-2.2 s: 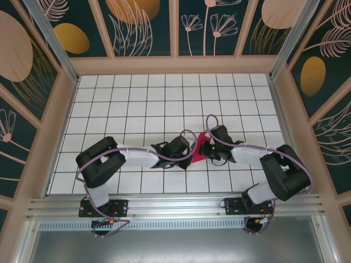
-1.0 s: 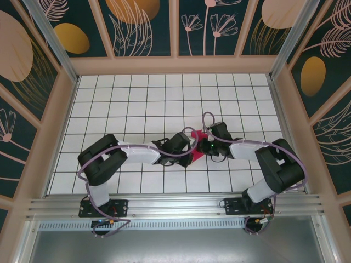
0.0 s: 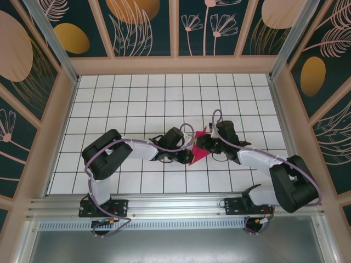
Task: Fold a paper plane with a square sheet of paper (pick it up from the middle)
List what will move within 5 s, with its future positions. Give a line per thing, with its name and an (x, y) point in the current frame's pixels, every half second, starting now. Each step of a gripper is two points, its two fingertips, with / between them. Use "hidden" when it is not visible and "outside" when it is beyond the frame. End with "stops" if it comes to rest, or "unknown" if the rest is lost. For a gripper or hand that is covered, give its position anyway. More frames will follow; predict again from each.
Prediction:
robot's left gripper: (193, 160)/(193, 160) (194, 159)/(194, 159) (194, 158)/(195, 159) (192, 158)/(195, 159) (192, 159)/(192, 159) (190, 155)/(193, 157) (191, 152)/(195, 154) (192, 155)/(195, 157) (193, 155)/(197, 157) (194, 155)/(194, 155) (198, 154)/(198, 154)

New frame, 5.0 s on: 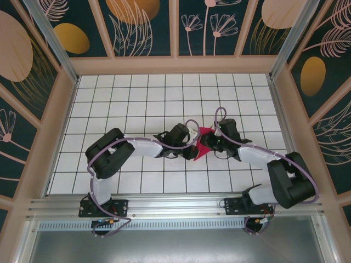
robot's right gripper: (201, 140)/(203, 141) (201, 142)/(203, 143) (201, 139)/(203, 140) (202, 142)/(204, 143) (203, 143)/(205, 144) (203, 143)/(205, 144) (203, 142)/(205, 143) (204, 140)/(206, 141) (204, 141)/(206, 143) (206, 135)/(209, 137) (204, 140)/(207, 142)

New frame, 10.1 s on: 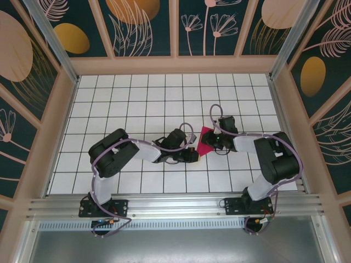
robot's left gripper: (199, 159)/(199, 159) (194, 162)/(194, 162) (205, 148)/(205, 148) (201, 152)/(201, 152) (198, 153)/(198, 153) (198, 153)/(198, 153) (198, 153)/(198, 153) (195, 153)/(195, 153) (198, 150)/(198, 150) (198, 156)/(198, 156) (197, 157)/(197, 157)

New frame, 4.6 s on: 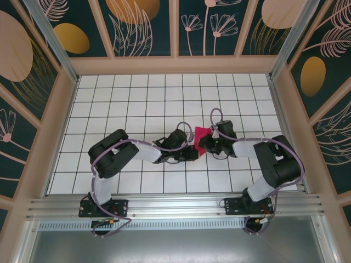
red folded paper: (202, 141) (203, 141) (202, 138) (202, 140) (199, 148) (199, 152) stops
robot's left gripper: (198, 157)/(198, 157) (197, 157)/(197, 157) (197, 157)/(197, 157) (191, 160)/(191, 160) (198, 153)/(198, 153) (197, 161)/(197, 161) stops
robot's right gripper: (199, 144)/(200, 145) (202, 136)/(204, 137) (202, 132)/(204, 133) (202, 131)/(204, 132) (198, 146)/(200, 147) (199, 146)/(201, 147) (200, 142)/(202, 143) (200, 147)/(201, 148) (202, 142)/(203, 143) (204, 140)/(205, 141) (208, 133)/(210, 135)

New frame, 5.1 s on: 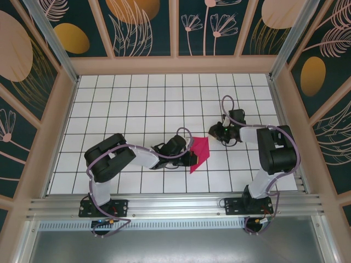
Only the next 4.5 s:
robot's left gripper: (196, 162)/(196, 162) (197, 161)/(197, 161) (197, 162)/(197, 162) (194, 165)/(194, 165) (192, 168)/(192, 168) (186, 171)/(186, 171) (201, 147)/(201, 147) (195, 152)/(195, 152) stops
robot's right gripper: (209, 132)/(211, 134) (201, 139)/(203, 140) (198, 146)/(199, 147) (197, 146)/(199, 147) (197, 146)/(198, 146) (195, 145)/(197, 146) (204, 139)/(208, 142) (206, 146)/(211, 150) (202, 148)/(207, 152) (201, 151)/(205, 153)

